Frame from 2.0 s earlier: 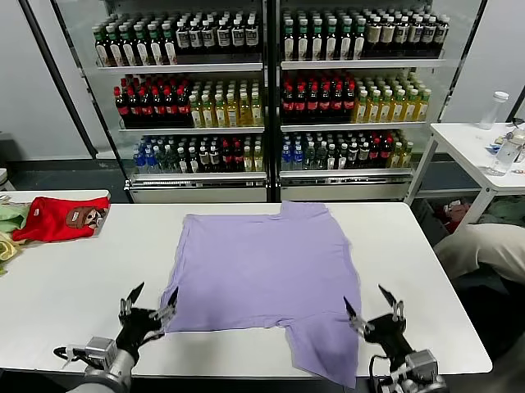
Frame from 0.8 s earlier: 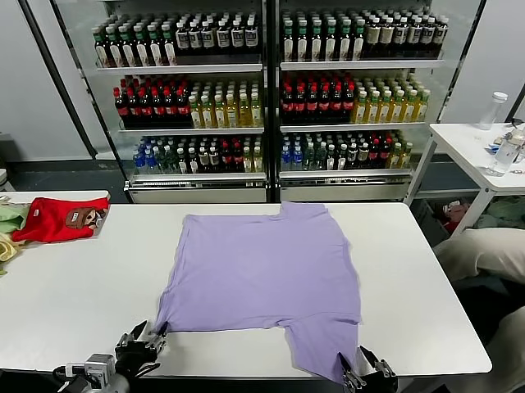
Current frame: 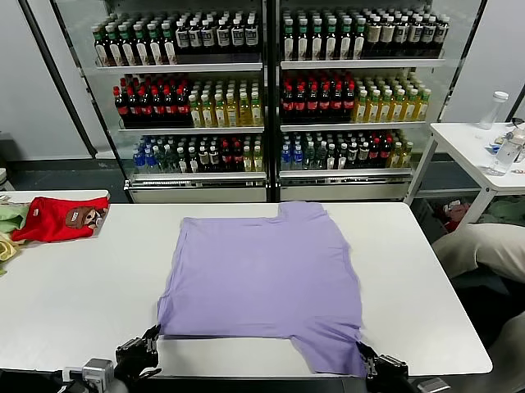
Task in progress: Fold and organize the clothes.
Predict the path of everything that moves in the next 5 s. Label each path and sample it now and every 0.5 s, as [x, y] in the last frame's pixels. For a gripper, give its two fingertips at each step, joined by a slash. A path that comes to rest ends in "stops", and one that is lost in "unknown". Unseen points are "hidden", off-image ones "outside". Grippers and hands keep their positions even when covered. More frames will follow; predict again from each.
purple T-shirt: [269, 282] [265, 293] [262, 273] [262, 271] [262, 270] [262, 270] [262, 271] [260, 276] [259, 291] [258, 300] [258, 300]
robot's left gripper: [156, 329]/[158, 329] [140, 341]/[142, 341] [146, 300]/[148, 300] [161, 276]/[163, 276] [156, 270]/[172, 272] [146, 295]/[175, 297] [159, 302]/[170, 303] [161, 306]/[163, 306] [148, 329]/[155, 329] [133, 303]/[160, 307] [138, 257]/[169, 262]
robot's right gripper: [364, 347]/[361, 348] [367, 326]/[364, 326] [362, 290]/[359, 291] [351, 279]/[348, 279] [356, 280]/[340, 283] [365, 304]/[336, 309] [351, 311]/[341, 313] [358, 319]/[355, 320] [364, 336]/[359, 337] [376, 287]/[351, 292] [347, 233]/[318, 237]

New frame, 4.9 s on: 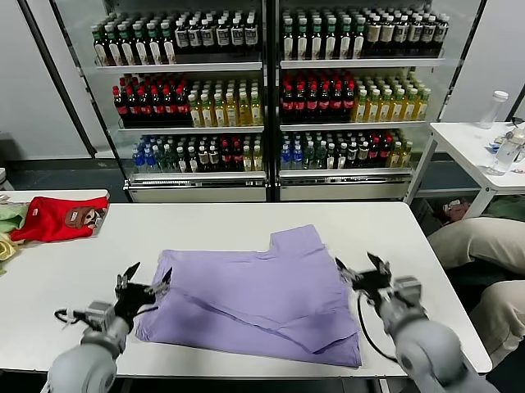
purple T-shirt: [258, 300] [258, 300] [257, 300] [253, 299] [250, 299] [247, 302] [245, 305] [245, 308] [246, 311] stops
robot's left gripper: [138, 262]/[170, 267] [139, 249]/[167, 253] [145, 251]/[170, 255] [154, 251]/[166, 253] [162, 252]/[163, 252] [156, 252]/[158, 252] [150, 269]/[151, 270] [147, 278]/[150, 278] [138, 283]/[158, 287] [135, 296]/[160, 295] [152, 304]/[159, 303]
robot's right gripper: [354, 240]/[324, 244] [331, 219]/[304, 221] [322, 227]/[297, 228] [312, 228]/[300, 229] [310, 225]/[308, 225] [326, 234]/[324, 234] [329, 261]/[326, 262] [330, 280]/[327, 280] [343, 290]/[321, 294] [349, 296]/[315, 303] [349, 299]/[315, 305]

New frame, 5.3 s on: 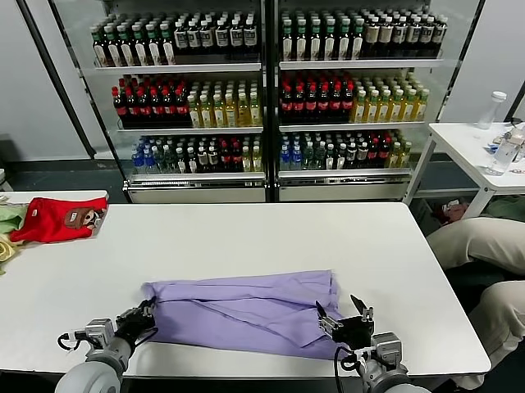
purple T-shirt: [244, 314] [208, 309] [172, 305] [196, 305] [198, 305] [198, 305] [197, 305] [174, 302] [113, 292] [146, 290] [208, 290]
robot's left gripper: [150, 301]/[153, 301] [64, 277]/[67, 277] [129, 265]/[131, 265] [207, 267]/[210, 268] [198, 266]/[220, 270] [136, 293]/[168, 293] [147, 300]/[161, 298] [139, 289]/[141, 289] [54, 258]/[56, 257] [181, 263]/[184, 263] [203, 240]/[224, 242]

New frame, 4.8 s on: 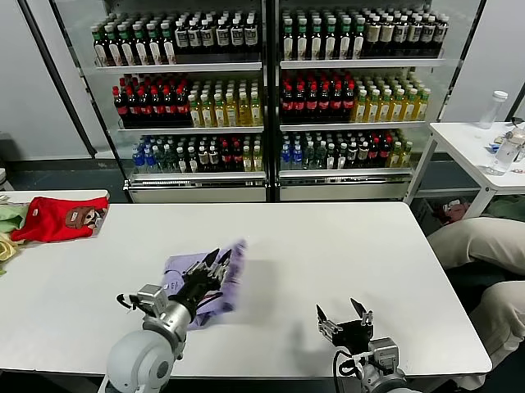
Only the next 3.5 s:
purple T-shirt: [202, 286] [210, 292] [209, 292] [210, 292] [222, 290] [260, 286] stops
robot's left gripper: [215, 252]/[229, 254] [147, 234]/[180, 239] [122, 238]/[158, 244] [119, 240]/[155, 246] [119, 238]/[155, 244] [129, 243]/[163, 250] [133, 240]/[168, 248] [135, 238]/[169, 245]
robot's right gripper: [350, 302]/[316, 309] [325, 282]/[294, 288] [274, 275]/[245, 280] [258, 280]/[244, 281] [262, 272]/[259, 272] [309, 270]/[304, 270] [345, 254]/[321, 258] [374, 237]/[340, 243]

